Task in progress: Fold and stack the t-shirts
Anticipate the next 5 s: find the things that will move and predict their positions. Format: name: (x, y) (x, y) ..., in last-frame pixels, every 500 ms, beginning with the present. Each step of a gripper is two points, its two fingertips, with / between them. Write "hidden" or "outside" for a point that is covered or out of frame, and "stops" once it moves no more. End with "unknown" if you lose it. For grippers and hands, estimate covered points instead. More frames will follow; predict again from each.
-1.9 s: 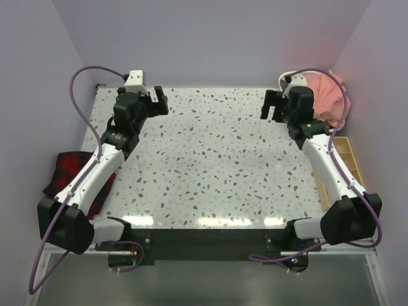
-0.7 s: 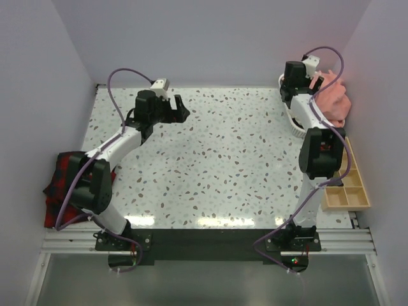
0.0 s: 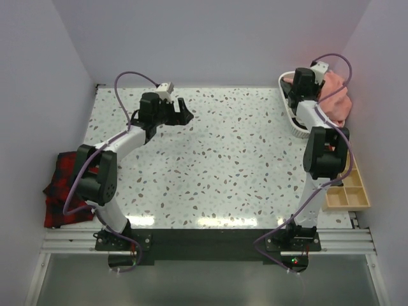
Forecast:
salmon pink t-shirt: (324, 98) (324, 98) (324, 98) (324, 98) (323, 97) (310, 97) (238, 100) (216, 162) (223, 174) stops
robot's left gripper: (177, 115)/(193, 116) (177, 115)/(193, 116) (178, 114)/(193, 115) (178, 115)/(194, 116) (179, 116)/(195, 117) (180, 116)/(195, 117) (175, 108)/(192, 109) (150, 119)/(170, 117) (163, 148)/(181, 150) (169, 172)/(187, 171) (185, 176)/(192, 176)
robot's right gripper: (310, 92)/(317, 95) (314, 94)/(314, 94) (311, 88)/(321, 94) (313, 90)/(323, 97) (315, 93)/(317, 95) (314, 86)/(314, 86) (264, 46)/(264, 46) (244, 124)/(244, 124) (249, 158)/(264, 158) (236, 168)/(250, 167) (237, 167)/(251, 166)

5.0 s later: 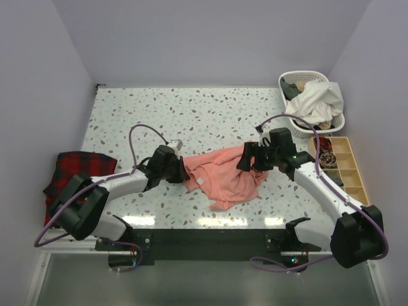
salmon pink t-shirt: (223, 175) (220, 168) (207, 165) (203, 170) (201, 170) (198, 170) (196, 170) (196, 170) (196, 170) (194, 165) (200, 142)
robot's left gripper: (188, 177)/(189, 177) (182, 134)/(182, 134) (155, 132)/(155, 132) (159, 179)/(159, 179) (142, 177)/(163, 170) (135, 161)/(155, 151) (128, 176)/(146, 164) (141, 168)/(146, 163) (151, 161)/(151, 161) (148, 153)/(148, 153) (136, 110)/(136, 110)
robot's right gripper: (237, 166)/(252, 165) (250, 166)/(252, 166) (242, 171)/(247, 170) (230, 155)/(241, 155) (222, 134)/(236, 132) (212, 129)/(225, 126) (211, 133)/(225, 130) (212, 136)/(226, 133) (213, 141)/(225, 138) (219, 142)/(219, 142) (252, 101)/(252, 101)

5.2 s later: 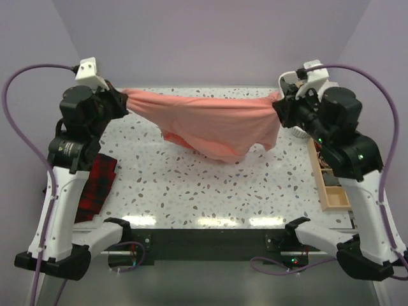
salmon pink t-shirt: (207, 122) (205, 160) (203, 189) (203, 200) stops
robot's left gripper: (125, 94)/(125, 94) (112, 94)/(113, 94) (146, 149)/(146, 149) (149, 152)/(149, 152) (152, 153)/(152, 153) (153, 156)/(153, 156) (154, 157)/(154, 157) (155, 158)/(155, 158) stops
robot's right gripper: (275, 102)/(277, 102) (288, 123)/(289, 123) (245, 172)/(245, 172) (213, 201)/(224, 194) (223, 171)/(241, 161) (226, 190)/(243, 180) (236, 198)/(236, 198) (232, 210)/(241, 204) (227, 204)/(231, 201) (225, 223)/(233, 217) (220, 213)/(231, 205)

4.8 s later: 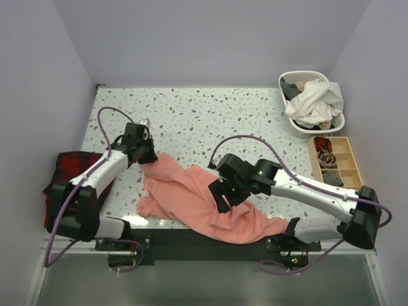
salmon pink t-shirt: (203, 202) (203, 202) (203, 202) (203, 202) (205, 200) (212, 181) (214, 151) (207, 146) (186, 165) (196, 179) (200, 163)
robot's left gripper: (157, 159)/(157, 159) (157, 159)/(157, 159) (157, 158)/(157, 158) (157, 159)/(157, 159) (154, 154)/(154, 154) (147, 136)/(147, 136) (117, 89)/(117, 89) (79, 97)/(79, 97) (76, 92)/(76, 92) (136, 108)/(136, 108) (146, 100)/(146, 100)
robot's right gripper: (219, 211)/(232, 202) (218, 209)/(229, 200) (217, 205)/(226, 196) (221, 201)/(221, 201) (244, 161)/(244, 161) (278, 135)/(278, 135) (313, 120)/(313, 120) (342, 116)/(343, 116) (325, 111)/(325, 111) (276, 117)/(276, 117) (276, 106)/(276, 106)

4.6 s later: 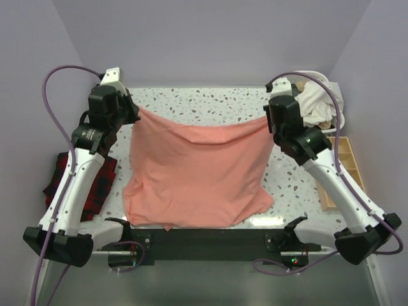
salmon pink t-shirt: (198, 175) (200, 161) (201, 147) (201, 145) (201, 145) (201, 145) (201, 148) stops
robot's left gripper: (137, 107)/(137, 107) (147, 101)/(147, 101) (148, 80)/(155, 79) (130, 98)/(148, 94) (163, 146)/(178, 144) (154, 180)/(168, 175) (152, 189)/(164, 182) (142, 175)/(156, 168) (143, 181)/(157, 174) (143, 181)/(157, 174) (141, 180)/(159, 172)
robot's right gripper: (278, 115)/(279, 115) (274, 106)/(275, 106) (262, 96)/(269, 96) (258, 97)/(278, 99) (252, 134)/(271, 137) (246, 175)/(265, 176) (240, 186)/(260, 187) (234, 175)/(253, 172) (232, 176)/(251, 173) (229, 175)/(247, 171) (229, 173)/(247, 169)

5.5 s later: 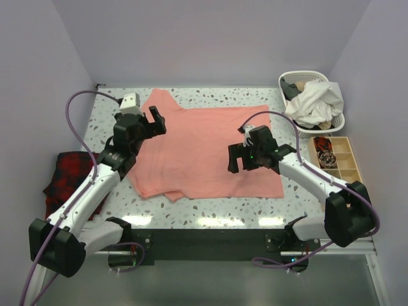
robot's left gripper: (141, 122)/(163, 118) (138, 117)/(161, 115) (139, 118)/(162, 116) (144, 157)/(163, 153) (147, 167)/(164, 162) (145, 167)/(163, 162) (142, 171)/(160, 165) (152, 186)/(167, 180) (154, 200)/(171, 192) (165, 197)/(172, 195) (166, 198)/(174, 194)

